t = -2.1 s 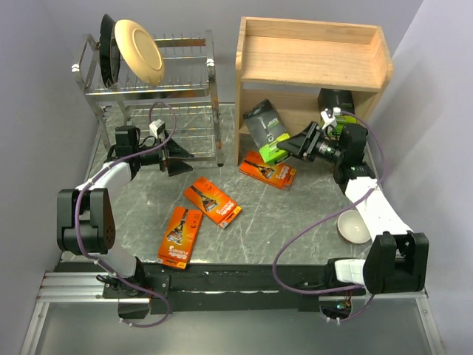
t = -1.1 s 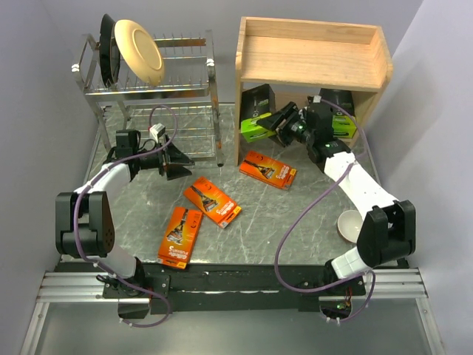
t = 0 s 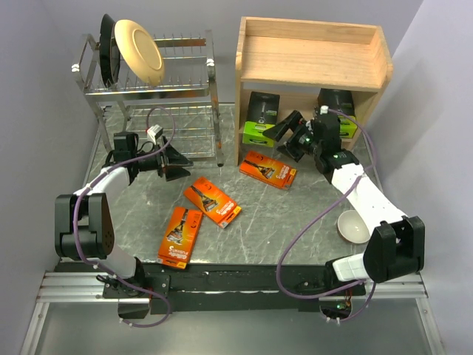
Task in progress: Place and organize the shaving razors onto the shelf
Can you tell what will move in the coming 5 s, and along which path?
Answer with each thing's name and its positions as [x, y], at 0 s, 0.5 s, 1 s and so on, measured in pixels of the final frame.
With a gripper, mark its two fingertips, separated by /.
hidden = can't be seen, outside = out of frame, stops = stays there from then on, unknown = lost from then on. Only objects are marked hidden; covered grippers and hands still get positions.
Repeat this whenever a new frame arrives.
black and green razor box: [261, 119] [261, 119] [261, 119] [260, 119] [258, 118] [256, 118] [256, 118] [256, 118] [256, 117] [256, 113] [256, 109]
robot's left gripper: [190, 173]/[193, 163] [189, 172]/[192, 162] [189, 170]/[192, 160] [186, 176]/[188, 166] [182, 176]/[185, 166] [181, 177]/[184, 166] [181, 174]/[184, 164] [180, 172]/[183, 161] [180, 176]/[184, 164] stops
robot's right gripper: [264, 133]/[277, 148] [271, 136]/[284, 146] [285, 135]/[285, 135] [279, 131]/[279, 131] [275, 123]/[275, 123] [270, 116]/[270, 116] [273, 122]/[273, 122] [277, 152]/[277, 152] [259, 148]/[259, 148] [255, 140]/[255, 140] [254, 134]/[254, 134]

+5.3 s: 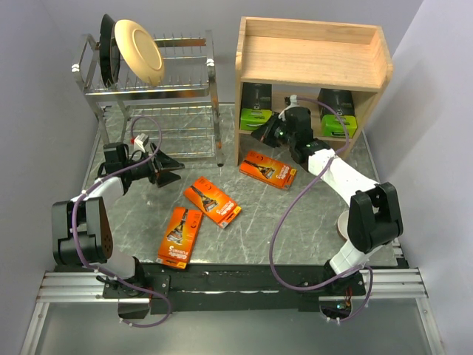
orange razor pack: [212, 202] [212, 202] [212, 202] [211, 201] [207, 197] [204, 191] [203, 187] [200, 186] [201, 188] [200, 186] [202, 182]
robot's left gripper: [180, 177]/[184, 165] [169, 184]/[179, 172] [174, 201]/[182, 186] [174, 197]/[181, 182] [183, 203]/[189, 186] [194, 202]/[199, 183] [196, 194]/[198, 186] [190, 192]/[191, 187] [191, 194]/[192, 189] [192, 193]/[193, 188] [196, 188]/[197, 184]
robot's right gripper: [253, 134]/[253, 134] [251, 161]/[263, 159] [242, 198]/[252, 198] [234, 206]/[240, 207] [233, 202]/[233, 202] [225, 187]/[225, 187] [221, 188]/[221, 188] [217, 192]/[230, 199] [213, 191]/[224, 200] [208, 189]/[214, 194] [205, 189]/[211, 195]

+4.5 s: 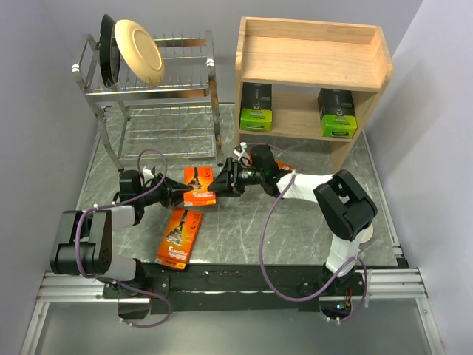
orange razor pack: [200, 186] [202, 182] [208, 182] [238, 125] [275, 66] [289, 62] [292, 61] stops
robot's left gripper: [192, 193]/[193, 188] [196, 188]/[196, 184] [186, 192]/[187, 179] [176, 190]/[179, 178] [174, 190]/[179, 179] [172, 192]/[177, 179] [171, 193]/[176, 180] [169, 194]/[174, 180] stops
robot's right gripper: [208, 189]/[214, 194] [205, 189]/[212, 195] [213, 190]/[216, 191] [248, 143]/[249, 141] [289, 68]/[292, 68] [310, 57]/[318, 61] [304, 42]/[314, 43] [257, 45]/[257, 45] [266, 52]/[266, 52] [289, 47]/[289, 47] [317, 35]/[322, 36]

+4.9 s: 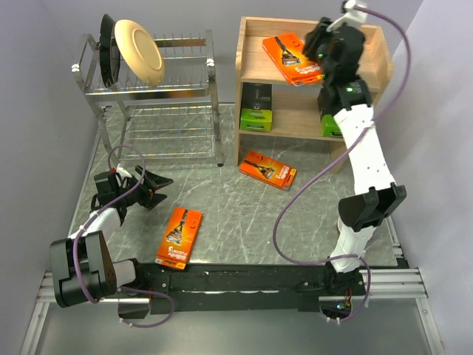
orange razor pack: [293, 58] [293, 58] [265, 55] [259, 54] stops
orange razor pack: [180, 237] [180, 237] [180, 237] [180, 237] [180, 238] [180, 238] [197, 228] [211, 216] [209, 215] [208, 214] [203, 206]
robot's left gripper: [166, 195]/[171, 180] [166, 194]/[171, 180] [166, 194]/[171, 179] [164, 195]/[169, 180] [157, 196]/[165, 180] [166, 218]/[176, 207] [186, 219]/[188, 216] [188, 206]/[189, 204] [185, 207]/[186, 203] [184, 207]/[186, 203] [178, 208]/[185, 194]
robot's right gripper: [307, 35]/[316, 38] [318, 49]/[320, 50] [287, 54]/[289, 54] [280, 47]/[283, 48] [286, 50]/[296, 53] [274, 121]/[293, 118] [232, 215]/[246, 215] [213, 222]/[226, 223] [226, 225]/[236, 224] [230, 229]/[235, 230] [225, 220]/[225, 220]

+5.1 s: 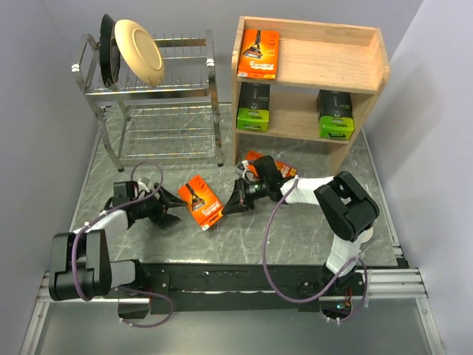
orange razor pack: [202, 202] [194, 192] [199, 193] [199, 190] [207, 179] [247, 131] [294, 42] [310, 43] [311, 48] [312, 54] [314, 56]
robot's left gripper: [179, 217]/[186, 203] [192, 208]/[195, 196] [194, 202]/[195, 197] [194, 200]/[195, 195] [182, 194]/[185, 183] [171, 191]/[179, 181] [170, 193]/[179, 182] [167, 196]/[176, 185] stops
robot's right gripper: [222, 212]/[222, 212] [213, 201]/[213, 201] [212, 195]/[218, 203] [208, 198]/[211, 204] [218, 192]/[220, 194] [260, 157]/[260, 156] [298, 69]/[300, 70] [311, 66]/[315, 69] [315, 68]/[318, 71] [316, 74]/[318, 78] [330, 56]/[338, 62]

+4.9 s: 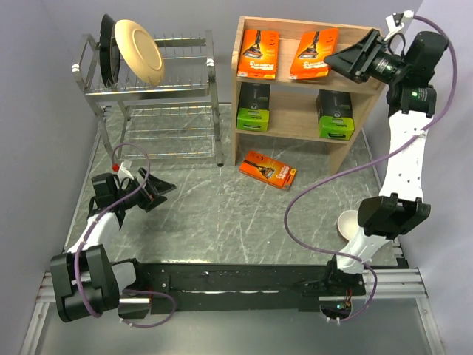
orange razor pack: [268, 170] [268, 170] [268, 170] [268, 170] [268, 170] [268, 170] [268, 170] [268, 170] [268, 170] [265, 168] [257, 177]
robot's left gripper: [166, 198]/[174, 186] [165, 199]/[174, 186] [164, 199]/[173, 186] [162, 199]/[171, 186] [162, 199]/[170, 186] [161, 193]/[170, 179] [179, 191]/[192, 180] [179, 196]/[192, 184] [180, 200]/[193, 188] [180, 202]/[193, 191] [192, 200]/[203, 186]
robot's right gripper: [325, 58]/[331, 65] [333, 55]/[345, 62] [312, 49]/[329, 57] [312, 46]/[328, 52] [307, 44]/[324, 48] [321, 42]/[341, 48] [321, 138]/[345, 125] [283, 180]/[294, 181] [288, 184]/[295, 188] [283, 182]/[287, 187] [273, 186]/[273, 187]

